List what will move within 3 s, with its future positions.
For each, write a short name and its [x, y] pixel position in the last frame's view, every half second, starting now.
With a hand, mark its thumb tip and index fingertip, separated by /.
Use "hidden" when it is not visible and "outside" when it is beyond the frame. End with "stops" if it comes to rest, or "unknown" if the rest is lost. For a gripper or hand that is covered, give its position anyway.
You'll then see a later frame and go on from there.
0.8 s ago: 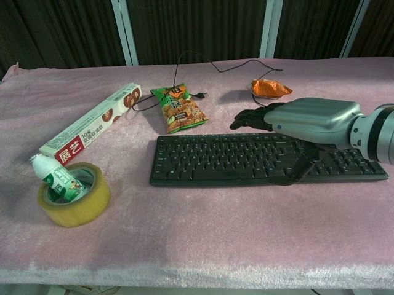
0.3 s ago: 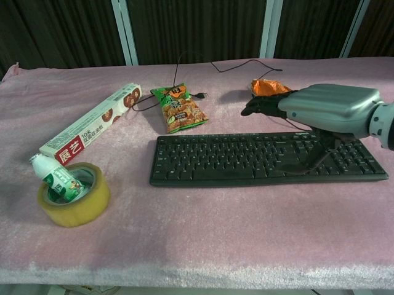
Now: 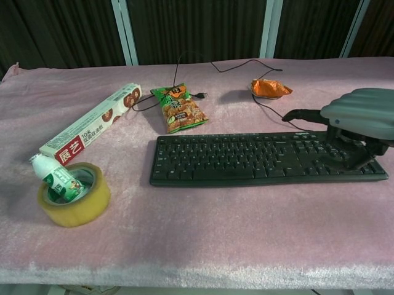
five-fingered robot hand: [321, 159]/[284, 120] [336, 170]/[298, 141] [335, 181]/[297, 152] [334, 189]/[295, 160] [334, 192]/[293, 162] [363, 148]/[323, 107] outside

